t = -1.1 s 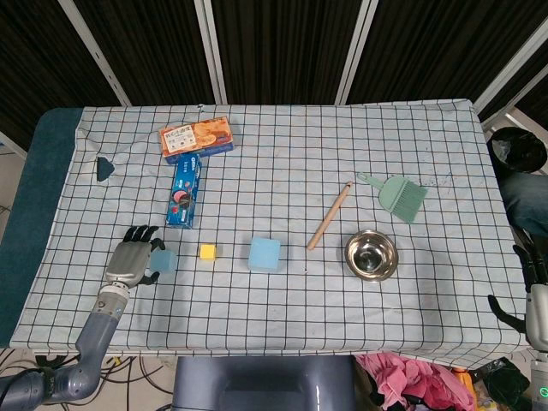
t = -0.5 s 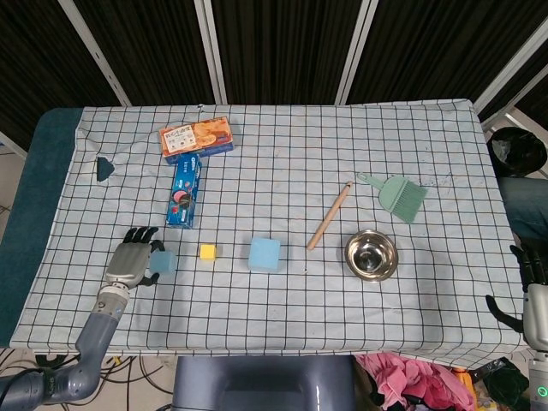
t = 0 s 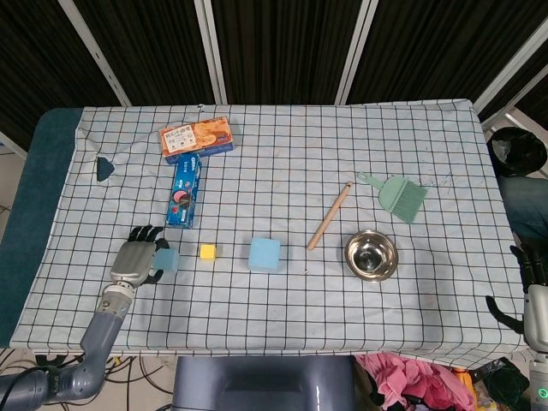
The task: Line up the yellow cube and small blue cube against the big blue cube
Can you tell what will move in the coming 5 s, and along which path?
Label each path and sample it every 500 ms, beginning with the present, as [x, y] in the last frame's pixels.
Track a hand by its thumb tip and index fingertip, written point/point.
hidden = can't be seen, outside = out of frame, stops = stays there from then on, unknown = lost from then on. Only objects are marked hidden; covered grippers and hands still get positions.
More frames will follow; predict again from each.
small blue cube: [165, 260] [194, 248] [230, 242] [232, 245] [238, 250] [240, 251] stops
left robot hand: [161, 271]/[167, 248] [189, 260]/[196, 236] [225, 253]/[232, 229] [227, 256]/[234, 233] [233, 261]/[240, 238] [236, 263]/[244, 240] [239, 263]/[247, 241] [241, 266]/[248, 235] [225, 259]/[233, 223] [205, 260]/[212, 235] [205, 261]/[210, 242]
right robot hand: [488, 297]/[512, 247] [492, 298]/[516, 247] [493, 298]/[519, 247] [494, 297]/[520, 247] [496, 297]/[523, 247] stops

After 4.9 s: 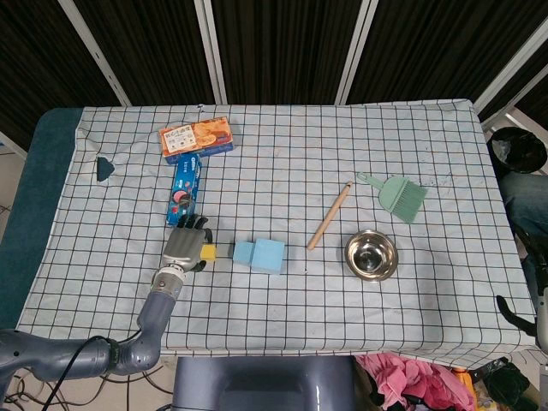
yellow cube: [207, 252] [209, 251] [220, 249] [224, 249] [227, 250] [228, 252] stops
left robot hand: [205, 261]/[210, 242] [207, 259]/[212, 243] [216, 257]/[222, 241] [222, 257]/[227, 241] [226, 259]/[231, 242] [230, 264]/[233, 243] [224, 265]/[231, 231] [202, 271]/[211, 240] [211, 279]/[220, 248] [211, 277]/[221, 246] [183, 269]/[188, 227]

